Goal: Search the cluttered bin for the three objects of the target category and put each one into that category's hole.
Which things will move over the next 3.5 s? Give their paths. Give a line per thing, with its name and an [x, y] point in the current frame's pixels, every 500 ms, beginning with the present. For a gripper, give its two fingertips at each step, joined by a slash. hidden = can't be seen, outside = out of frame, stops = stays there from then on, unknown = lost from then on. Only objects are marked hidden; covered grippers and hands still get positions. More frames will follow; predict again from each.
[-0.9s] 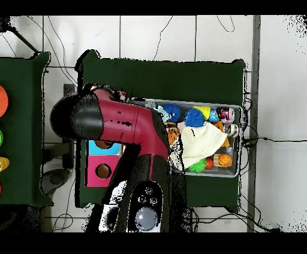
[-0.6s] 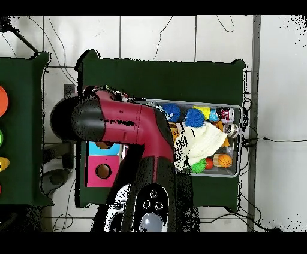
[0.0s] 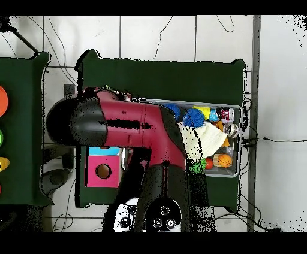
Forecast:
gripper: [119, 92]/[119, 92] [113, 92]/[113, 92] [107, 87]/[107, 87] [103, 74]/[103, 74] [105, 63]/[105, 63] [109, 54]/[109, 54] [115, 51]/[115, 51] [117, 50]/[117, 50]

